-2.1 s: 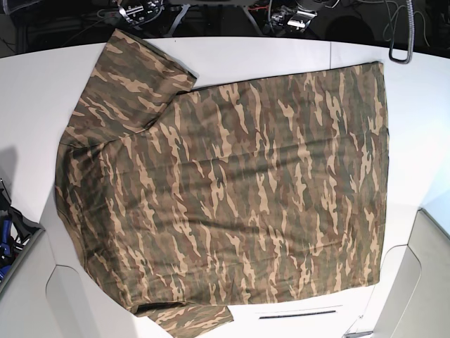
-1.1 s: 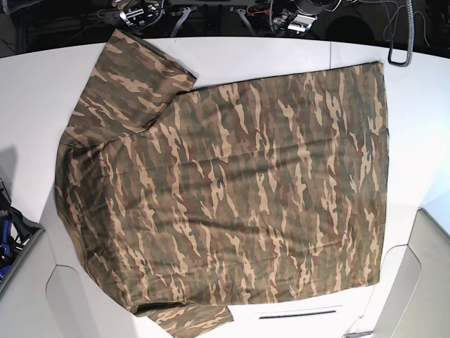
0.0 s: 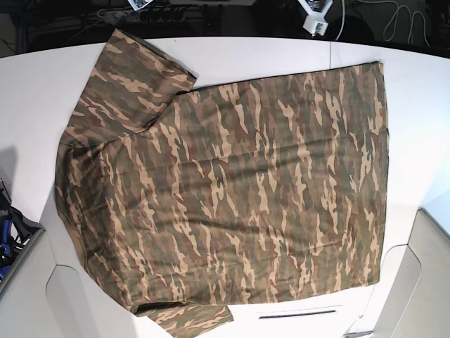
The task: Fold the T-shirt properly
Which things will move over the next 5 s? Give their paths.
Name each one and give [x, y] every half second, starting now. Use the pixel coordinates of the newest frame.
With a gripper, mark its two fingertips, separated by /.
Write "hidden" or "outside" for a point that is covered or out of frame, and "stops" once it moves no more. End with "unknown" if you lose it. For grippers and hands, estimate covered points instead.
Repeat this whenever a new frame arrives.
camouflage T-shirt: [222, 187] [222, 187] [222, 187] [222, 187] [222, 187] [222, 187] [222, 188] [222, 191] [222, 202] [223, 225] [226, 237]
robot's left gripper: [278, 7]/[272, 6] [326, 29]/[319, 27] [364, 56]/[357, 55] [386, 83]/[368, 78] [395, 88]/[373, 84] [383, 77]/[363, 75] [376, 87]/[354, 84] [364, 97]/[363, 97] [383, 129]/[382, 129] [391, 171]/[390, 170] [377, 185]/[376, 185]
robot's right gripper: outside [188, 4]/[183, 8] [128, 60]/[121, 63] [74, 85]/[56, 86] [87, 78]/[72, 76] [121, 76]/[105, 77] [121, 76]/[106, 77] [114, 76]/[113, 76] [81, 138]/[81, 138] [72, 197]/[71, 197] [93, 235]/[93, 235]

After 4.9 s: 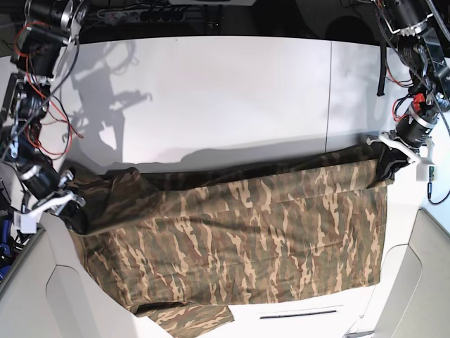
camouflage T-shirt: [226, 237] [226, 237] [226, 236] [226, 236] [226, 236] [226, 236] [226, 236] [225, 234] [217, 213] [208, 187] [200, 166]
robot's left gripper: [379, 181]/[378, 181] [376, 198]/[374, 198] [390, 198]/[376, 200] [401, 182]/[384, 188] [401, 164]/[385, 173] [392, 164]/[378, 173] [359, 176]/[357, 176] [365, 185]/[364, 186] [366, 168]/[364, 168] [362, 141]/[360, 141] [355, 107]/[353, 107]
robot's right gripper: [83, 230]/[83, 229] [117, 241]/[117, 241] [116, 243]/[100, 242] [59, 222]/[47, 213] [69, 200]/[52, 189] [95, 207]/[77, 197] [86, 199]/[85, 199] [84, 195]/[84, 195] [67, 178]/[66, 178] [58, 129]/[58, 129] [42, 95]/[42, 95]

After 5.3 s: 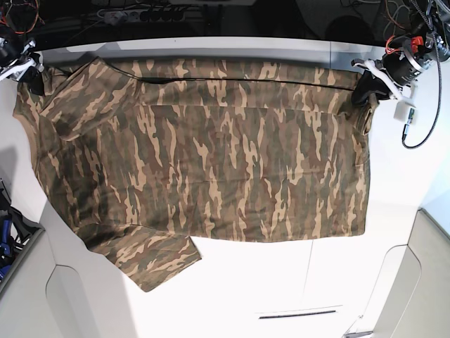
camouflage T-shirt: [197, 156] [197, 153] [198, 152] [198, 152] [198, 152] [198, 152] [198, 152] [199, 152] [200, 152] [201, 152] [200, 146]
robot's left gripper: [353, 104]/[351, 104] [360, 107]/[346, 102] [409, 131]/[394, 129] [426, 177]/[408, 176] [393, 196]/[376, 197] [378, 203]/[363, 207] [370, 204]/[356, 210] [365, 205]/[351, 211] [354, 204]/[352, 205] [353, 213]/[352, 213] [372, 204]/[371, 204]
robot's right gripper: [41, 92]/[40, 92] [27, 107]/[17, 102] outside [25, 221]/[12, 215] [42, 218]/[31, 210] [29, 193]/[20, 183] [47, 200]/[38, 191] [68, 212]/[60, 205] [72, 208]/[71, 208] [73, 215]/[73, 215] [64, 220]/[64, 220]

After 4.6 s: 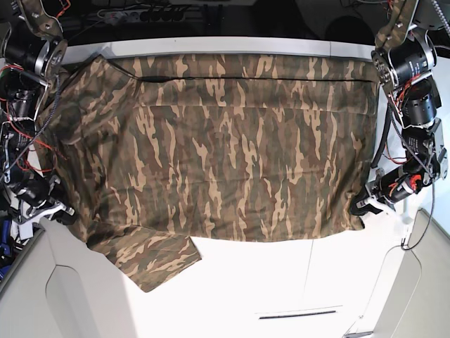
camouflage T-shirt: [201, 152] [199, 144] [197, 137] [197, 133] [197, 131] [197, 131] [197, 130] [198, 128] [201, 115] [201, 106] [198, 100]
robot's left gripper: [353, 214]/[352, 215] [373, 202]/[372, 202] [372, 180]/[371, 180] [369, 170]/[368, 170] [369, 170]/[368, 170] [369, 170]/[368, 170] [363, 168]/[362, 168] [376, 175]/[375, 175] [377, 161]/[376, 161] [387, 140]/[385, 139] [383, 113]/[382, 113]
robot's right gripper: [71, 224]/[70, 224] [63, 212]/[63, 212] [40, 191]/[39, 190] [37, 184]/[32, 181] [34, 217]/[22, 210] [91, 224]/[78, 219] [106, 223]/[106, 222] [102, 230]/[102, 230] [75, 194]/[74, 194] [57, 159]/[56, 159] [75, 120]/[74, 120]

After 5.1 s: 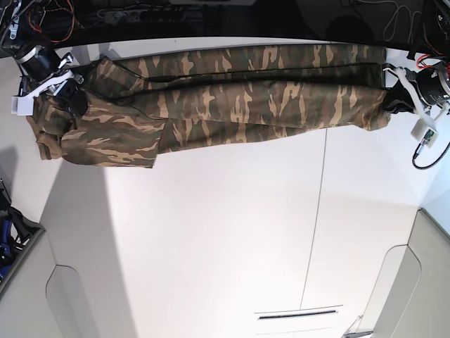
camouflage T-shirt: [197, 99] [198, 99] [198, 99] [199, 100] [199, 100] [199, 102] [198, 105] [208, 112] [231, 114] [207, 114] [197, 113]
robot's left gripper: [382, 109]/[381, 108] [385, 109]/[372, 102] [401, 115]/[381, 107] [408, 114]/[386, 109] [398, 94]/[380, 93] [382, 90]/[365, 89] [356, 93]/[354, 93] [374, 121]/[372, 120] [395, 134]/[393, 133] [306, 123]/[304, 120] [247, 119]/[226, 95]
robot's right gripper: [82, 114]/[81, 114] [94, 108]/[81, 105] [42, 128]/[35, 125] [77, 118]/[77, 118] [73, 119]/[73, 119] [73, 120]/[73, 120] [73, 120]/[73, 120] [77, 140]/[69, 138] [65, 153]/[56, 153] [64, 151]/[55, 150] [62, 143]/[40, 141]

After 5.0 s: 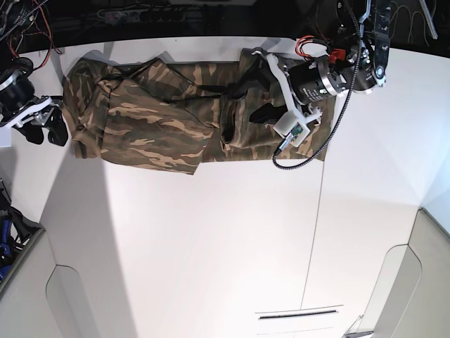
camouflage T-shirt: [197, 113] [197, 113] [199, 113] [185, 120] [167, 128] [149, 137] [179, 131] [194, 128] [196, 126] stops
robot's left gripper: [247, 119]/[226, 95] [243, 119]/[221, 96] [243, 119]/[221, 96] [243, 122]/[221, 99] [284, 147]/[260, 127] [289, 118]/[267, 108] [277, 119]/[255, 110] [281, 125]/[259, 117] [308, 158]/[299, 153] [207, 111]/[202, 105] [207, 85]/[203, 81]
robot's right gripper: [62, 143]/[40, 141] [64, 127]/[47, 121] [100, 126]/[82, 124] [99, 121]/[97, 121] [42, 141]/[41, 141] [52, 179]/[50, 180] [177, 166]/[175, 167] [259, 120]/[241, 136] [186, 211]/[169, 218] [149, 231]/[149, 231] [192, 200]/[191, 200]

